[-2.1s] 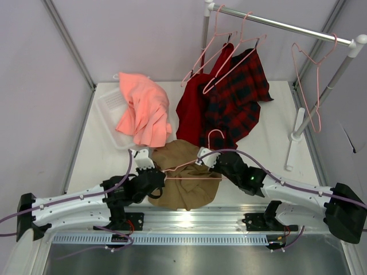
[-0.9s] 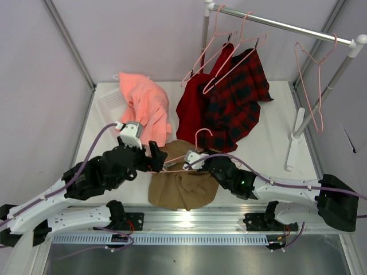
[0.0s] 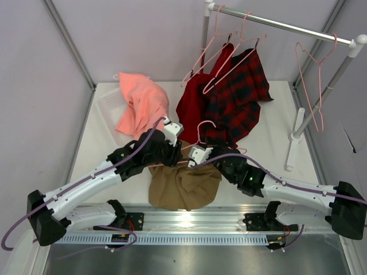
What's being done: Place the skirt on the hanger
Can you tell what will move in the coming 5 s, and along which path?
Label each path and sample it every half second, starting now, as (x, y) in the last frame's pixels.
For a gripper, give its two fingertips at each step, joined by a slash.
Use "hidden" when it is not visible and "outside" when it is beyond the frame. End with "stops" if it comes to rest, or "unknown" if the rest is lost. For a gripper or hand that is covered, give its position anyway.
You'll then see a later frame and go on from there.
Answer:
brown skirt: (185, 176) (185, 177) (186, 178) (186, 178) (186, 178) (186, 178) (186, 178) (187, 179) (191, 179) (193, 179) (194, 180)
pink wire hanger: (198, 151) (194, 149) (183, 138) (185, 144) (185, 144) (185, 144) (185, 144) (188, 151) (190, 155) stops
robot's left gripper: (175, 152)/(181, 156) (179, 158)/(179, 158) (168, 152)/(168, 152) (169, 156)/(169, 156) (169, 156)/(169, 156) (169, 156)/(169, 156) (168, 157)/(168, 157) (172, 161)/(172, 161) (172, 167)/(172, 167) (171, 166)/(171, 166) (175, 164)/(175, 164)
robot's right gripper: (206, 137)/(206, 137) (204, 140)/(207, 135) (220, 142)/(239, 135) (234, 158)/(246, 162) (234, 154)/(242, 158) (229, 156)/(234, 158) (230, 157)/(232, 158) (234, 156)/(234, 156) (243, 148)/(243, 148) (238, 148)/(238, 148) (239, 142)/(239, 142)

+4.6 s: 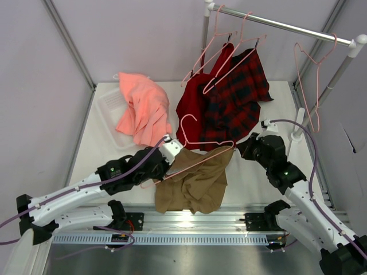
pink wire hanger: (189, 154) (193, 153) (190, 154) (186, 149) (181, 145) (181, 145) (182, 146) stops
robot's left gripper: (171, 164)/(171, 164) (176, 164)/(176, 164) (173, 164)/(173, 164) (166, 158)/(166, 158) (162, 157)/(162, 157) (165, 157)/(165, 157) stops
robot's right gripper: (238, 145)/(238, 145) (241, 141)/(241, 141) (243, 139)/(243, 139) (241, 139)/(241, 139) (240, 146)/(245, 146) (222, 163)/(230, 164) (224, 170)/(232, 173) (232, 168)/(238, 170) (231, 167)/(236, 167) (230, 168)/(235, 168) (231, 170)/(232, 169)

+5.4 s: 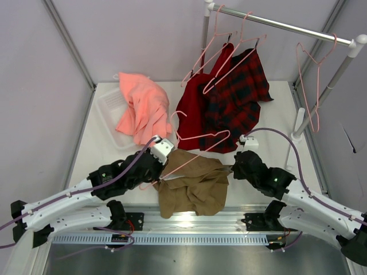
brown skirt: (192, 183) (196, 184) (199, 184) (200, 184) (201, 184) stops
pink wire hanger: (184, 150) (188, 156) (192, 163) (188, 160) (185, 157) (187, 160) (190, 162) (186, 159) (186, 160) (188, 162) (192, 166)
robot's left gripper: (167, 162)/(167, 162) (169, 170)/(169, 170) (175, 175)/(175, 175) (172, 172)/(172, 172) (168, 172)/(168, 172) (172, 174)/(172, 174) (175, 176)/(175, 176) (168, 171)/(168, 171) (169, 173)/(169, 173) (172, 176)/(172, 176) (174, 178)/(174, 178)
robot's right gripper: (234, 166)/(234, 166) (246, 154)/(246, 154) (245, 148)/(245, 148) (246, 145)/(246, 145) (248, 145)/(248, 145) (247, 144)/(247, 144) (245, 142)/(245, 142) (247, 146)/(247, 146) (249, 145)/(249, 145) stops

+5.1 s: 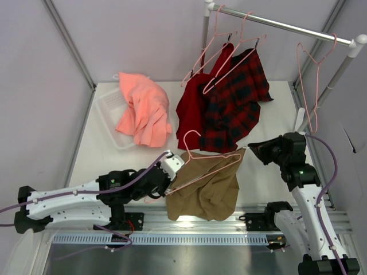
robot's left gripper: (175, 179)/(175, 179) (173, 174)/(173, 174) (180, 177)/(180, 177) (180, 174)/(180, 174) (180, 172)/(180, 172) (175, 175)/(175, 175) (177, 179)/(177, 179) (172, 176)/(172, 176) (176, 181)/(176, 181) stops
robot's right gripper: (250, 145)/(250, 145) (248, 147)/(248, 147) (249, 149)/(249, 149) (248, 149)/(248, 149) (244, 151)/(244, 151) (247, 142)/(247, 142) (245, 145)/(245, 145) (248, 149)/(248, 149) (249, 153)/(249, 153) stops

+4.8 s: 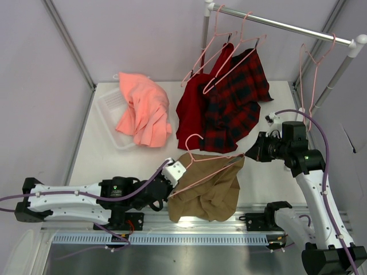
pink wire hanger: (196, 168) (199, 166) (200, 167) (200, 169) (201, 169) (205, 169) (207, 170) (202, 171) (199, 171) (197, 170) (196, 170)
robot's left gripper: (177, 181)/(177, 181) (182, 180)/(182, 180) (182, 182)/(182, 182) (183, 183)/(183, 183) (185, 182)/(185, 182) (187, 182)/(187, 182) (190, 183)/(190, 183) (185, 186)/(185, 186) stops
robot's right gripper: (247, 153)/(247, 153) (246, 147)/(246, 147) (250, 144)/(250, 144) (245, 144)/(245, 144) (244, 141)/(244, 141) (240, 134)/(240, 134) (231, 136)/(232, 136) (249, 166)/(256, 167) (243, 184)/(249, 186) (239, 185)/(247, 186) (236, 181)/(242, 181)

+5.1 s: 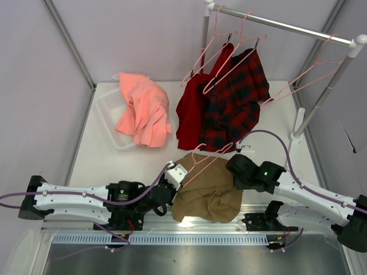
pink wire hanger: (196, 170) (194, 170) (191, 170) (189, 170) (189, 170) (189, 169) (195, 174) (201, 179) (203, 181) stops
robot's left gripper: (182, 185)/(182, 185) (179, 186)/(179, 186) (178, 186)/(178, 186) (177, 186)/(177, 186) (177, 186)/(177, 186) (177, 187)/(177, 187) (185, 197)/(185, 197) (186, 196)/(186, 196) (183, 192)/(183, 192) (188, 197)/(188, 197) (188, 197)/(188, 197)
robot's right gripper: (235, 182)/(241, 182) (236, 184)/(244, 184) (235, 185)/(242, 185) (237, 182)/(242, 182) (239, 177)/(239, 177) (253, 166)/(253, 166) (251, 153)/(251, 153) (248, 154)/(248, 154) (248, 158)/(248, 158) (252, 157)/(252, 157) (251, 156)/(251, 156)

